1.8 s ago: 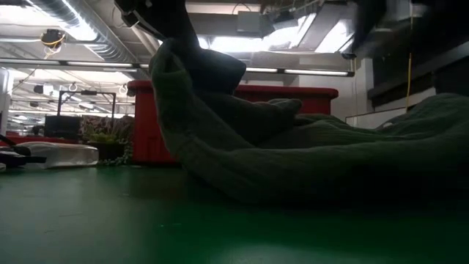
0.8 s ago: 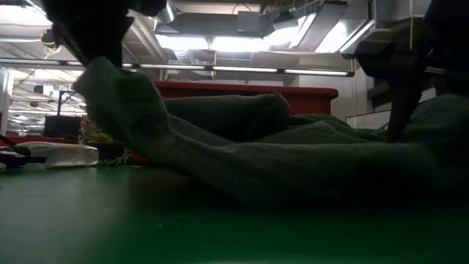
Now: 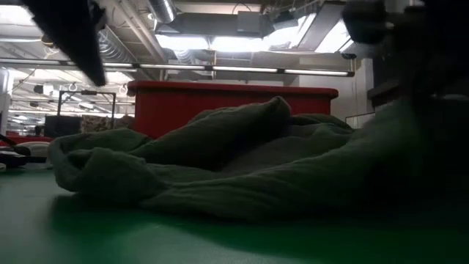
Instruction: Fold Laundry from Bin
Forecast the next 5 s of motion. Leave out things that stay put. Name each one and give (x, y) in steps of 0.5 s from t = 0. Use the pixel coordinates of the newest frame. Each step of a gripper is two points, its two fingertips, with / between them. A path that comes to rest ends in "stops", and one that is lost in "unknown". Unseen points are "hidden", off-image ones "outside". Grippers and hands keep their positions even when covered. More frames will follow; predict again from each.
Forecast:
green button-up shirt: (282, 159) (281, 154) (279, 148) (278, 145) (278, 145) (279, 145) (281, 145) (285, 145) stops
left gripper: (98, 86)/(105, 84) (156, 97)/(165, 92) (213, 108)/(226, 101) (251, 123)/(265, 117) (258, 137)/(269, 134) (262, 139)/(269, 136) stops
right gripper: (412, 117)/(421, 117) (370, 110)/(378, 110) (327, 103)/(335, 103) (302, 100)/(309, 100) (302, 100)/(309, 100) (299, 101)/(310, 101) (310, 89)/(330, 87) (350, 57)/(379, 52) (371, 88)/(392, 87) (380, 129)/(393, 133) (359, 153)/(377, 160)

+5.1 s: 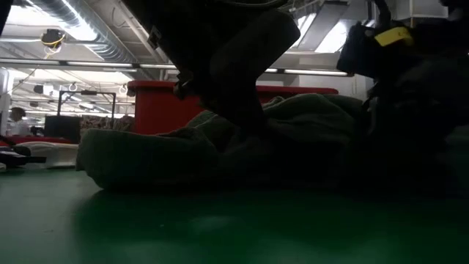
green button-up shirt: (284, 148) (284, 148) (284, 148) (284, 148) (287, 148) (309, 138) (328, 139) (333, 150) (331, 154) (296, 171) (257, 184)
left gripper: (262, 139)/(269, 136) (262, 139)/(269, 136) (262, 139)/(269, 136) (261, 139)/(268, 136) (265, 128)/(275, 123) (317, 79)/(329, 70) (339, 60)/(351, 52) (278, 111)/(295, 105) (187, 172)/(221, 165) (126, 191)/(158, 186) (37, 200)/(70, 197)
right gripper: (355, 158)/(374, 165) (353, 159)/(370, 166) (353, 160)/(366, 165) (355, 160)/(362, 163) (432, 116)/(443, 116) outside outside outside outside outside outside

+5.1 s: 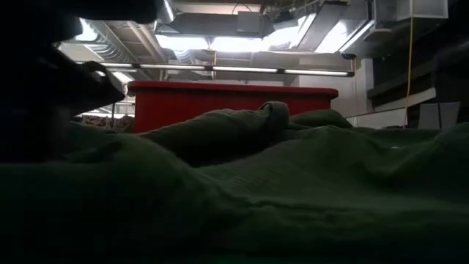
green button-up shirt: (249, 187) (242, 187) (239, 187) (237, 187) (234, 187) stops

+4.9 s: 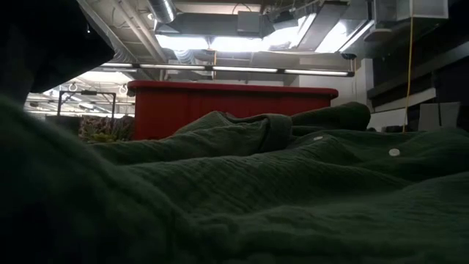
green button-up shirt: (233, 186) (231, 183) (237, 173) (265, 120) (289, 101) (290, 101) (295, 99) (265, 119) (236, 132) (240, 133) (231, 143)

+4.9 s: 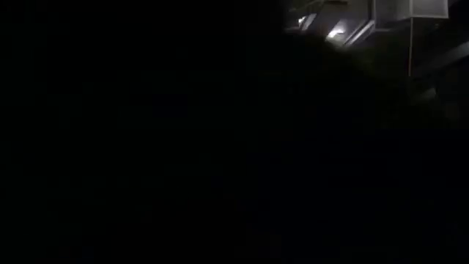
green button-up shirt: (231, 143) (230, 144) (228, 146) (227, 147) (224, 151) (221, 155) stops

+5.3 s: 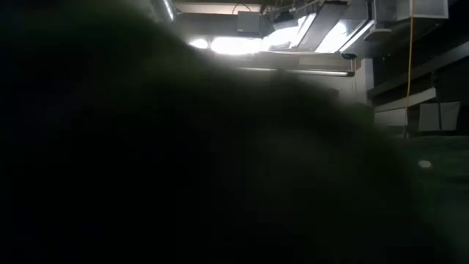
green button-up shirt: (218, 156) (228, 141) (238, 136) (245, 143) (249, 156) (256, 161) stops
left gripper: outside outside outside (141, 87)/(149, 85) (146, 128)/(153, 126) (150, 136)/(156, 134) (144, 140)/(150, 138) (214, 104)/(221, 103) (262, 115)/(269, 113) (251, 124)/(262, 120) (246, 131)/(259, 128)
right gripper: outside outside outside outside outside outside outside outside (383, 41)/(397, 43) (367, 78)/(381, 81) (364, 105)/(380, 109)

